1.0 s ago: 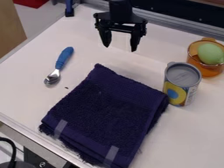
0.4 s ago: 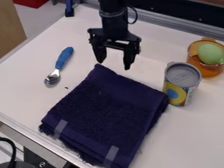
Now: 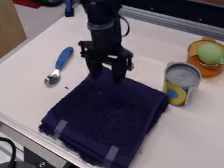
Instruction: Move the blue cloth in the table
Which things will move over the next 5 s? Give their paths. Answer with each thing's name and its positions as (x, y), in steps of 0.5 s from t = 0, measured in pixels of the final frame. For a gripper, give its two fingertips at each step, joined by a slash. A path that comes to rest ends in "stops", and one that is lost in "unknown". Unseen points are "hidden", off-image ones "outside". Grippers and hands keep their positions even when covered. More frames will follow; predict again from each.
dark blue folded cloth: (105, 115) (105, 115) (105, 115) (104, 114) (98, 110) (94, 105) (99, 97) (105, 87) (108, 83) (109, 81) (110, 80)
black robot gripper: (96, 78)/(118, 83) (108, 107)/(116, 110) (110, 116)/(116, 118) (108, 114)/(115, 117) (101, 110)/(108, 112) (97, 104)/(104, 106) (105, 92)/(111, 94) (112, 81)/(119, 83) (118, 72)/(124, 74) (122, 65)/(128, 67) (122, 65)/(128, 66)

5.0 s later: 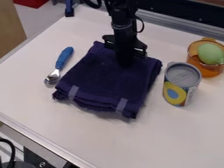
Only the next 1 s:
black robot gripper: (122, 65)/(128, 66) (119, 56)/(132, 58) (108, 52)/(133, 57)

